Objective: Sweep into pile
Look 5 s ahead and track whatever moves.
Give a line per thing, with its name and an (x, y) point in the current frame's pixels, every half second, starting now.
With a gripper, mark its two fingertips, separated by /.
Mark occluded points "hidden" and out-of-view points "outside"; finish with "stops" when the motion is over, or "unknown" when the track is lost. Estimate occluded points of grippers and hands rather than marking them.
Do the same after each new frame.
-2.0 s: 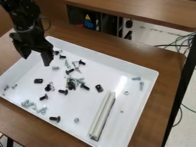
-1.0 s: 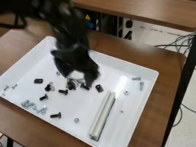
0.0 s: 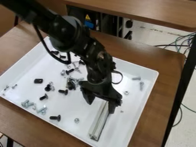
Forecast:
aluminum extrusion bar: (102, 115) (102, 115) (100, 114) (82, 95) (56, 72) (37, 64) (35, 63) (36, 62) (46, 62) (66, 66) (115, 85)
black rectangular T-nut: hidden hidden hidden hidden (99, 88) (99, 88) (99, 88) (99, 88) (99, 88) (103, 90) (123, 100)
cluster of mixed screws and nuts: (73, 77) (73, 77) (73, 77) (73, 77) (73, 77) (73, 77) (73, 77) (73, 77) (73, 77) (81, 81) (119, 96)
black flanged bolt: (63, 92) (63, 92) (63, 92) (63, 92) (63, 92) (63, 92) (63, 92) (63, 92) (63, 92) (63, 92) (61, 95)
long black screw: (73, 85) (73, 85) (73, 85) (73, 85) (73, 85) (73, 85) (73, 85) (73, 85) (73, 85) (75, 89) (87, 107)
black robot gripper: (90, 104)/(111, 113) (91, 109)/(111, 118) (94, 110)/(108, 116) (79, 90)/(90, 96) (52, 67)/(63, 73) (32, 62)/(42, 66) (31, 61)/(40, 65) (34, 58)/(42, 63) (45, 57)/(53, 63) (66, 62)/(73, 67) (116, 81)/(123, 88)

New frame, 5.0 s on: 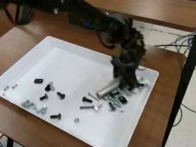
aluminum extrusion bar: (115, 85) (116, 92) (89, 78) (55, 68) (16, 73) (22, 81) (46, 89) (70, 97) (92, 100) (110, 96) (111, 93)
black rectangular T-nut: (123, 100) (132, 108) (131, 112) (130, 113) (130, 113) (130, 113) (130, 113) (130, 113) (132, 112) (136, 109) (137, 108)
cluster of mixed screws and nuts: (119, 96) (130, 103) (132, 104) (132, 104) (132, 104) (132, 104) (132, 104) (132, 104) (133, 104) (134, 102) (134, 101)
black flanged bolt: (56, 117) (56, 117) (56, 118) (55, 119) (56, 118) (57, 119) (64, 124) (71, 129) (76, 132) stops
black flanged bolt: (61, 95) (54, 99) (52, 99) (53, 99) (52, 99) (53, 99) (69, 101) (86, 103) (105, 104) (127, 106) (133, 104)
black countersunk screw: (44, 97) (44, 97) (44, 97) (43, 97) (43, 97) (47, 98) (65, 102) (83, 106) (103, 109) (125, 109) (124, 104)
short black bolt: (48, 88) (48, 88) (48, 88) (48, 88) (48, 88) (51, 89) (68, 92) (84, 95) (102, 96) (121, 94) (126, 92)
long black screw: (87, 107) (80, 125) (80, 124) (80, 124) (81, 124) (82, 123) (89, 123) (95, 122) (106, 121) (124, 118) (128, 116)
silver hex nut: (77, 121) (73, 124) (73, 124) (73, 124) (73, 124) (73, 124) (72, 125) (70, 126) stops
silver screw and nut: (42, 110) (42, 110) (42, 110) (42, 110) (42, 110) (46, 112) (62, 119) (78, 126) (88, 130) stops
silver bolt: (25, 103) (25, 103) (25, 103) (25, 103) (25, 103) (30, 104) (54, 108) (79, 113) (101, 113) (122, 105) (124, 106)
silver bolt: (29, 105) (29, 105) (29, 105) (29, 105) (29, 105) (34, 106) (56, 112) (78, 118) (100, 120) (120, 115) (125, 110)
black robot gripper: (116, 81)/(123, 88) (117, 87)/(125, 95) (89, 72)/(97, 79) (56, 61)/(64, 69) (16, 66)/(25, 73) (20, 76)/(29, 82) (42, 86)/(53, 90) (65, 96)/(77, 97) (85, 101)/(98, 100) (104, 97)/(117, 95) (105, 94)/(118, 93)

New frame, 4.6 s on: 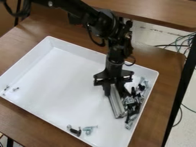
aluminum extrusion bar: (114, 95) (111, 93) (92, 86) (48, 71) (14, 74) (16, 77) (32, 87) (50, 93) (79, 96) (101, 97) (90, 94)
black flanged bolt: (131, 106) (133, 103) (134, 102) stops
black countersunk screw: (129, 109) (123, 103) (120, 100) (120, 99) (120, 99) (119, 100) (119, 102) (119, 102) (119, 102) (120, 102) (120, 102)
short black bolt: (124, 94) (126, 92) stops
silver bolt: (126, 103) (123, 107) (120, 107) (115, 102) (114, 104) (107, 107) (106, 99) (112, 96) (110, 96) (114, 97) (113, 97)
silver bolt: (124, 114) (126, 109) (126, 107) (126, 109) (120, 113) (116, 108) (117, 109) (116, 107) stops
black robot gripper: (107, 96)/(120, 94) (105, 93)/(117, 92) (86, 85)/(98, 86) (44, 68)/(55, 72) (12, 69)/(21, 75) (13, 73)/(22, 80) (31, 81)/(39, 88) (48, 88)/(57, 95) (75, 93)/(85, 99) (96, 96)/(107, 100) (85, 94)/(97, 96)

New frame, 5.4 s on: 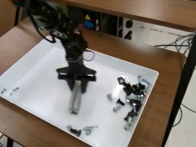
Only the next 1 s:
aluminum extrusion bar: (77, 91) (67, 87) (57, 84)
silver bolt: (110, 97) (112, 102) (114, 106)
silver bolt: (117, 109) (116, 112) (115, 115)
black robot gripper: (72, 91)/(84, 93) (60, 89)/(74, 89) (47, 87)/(64, 86)

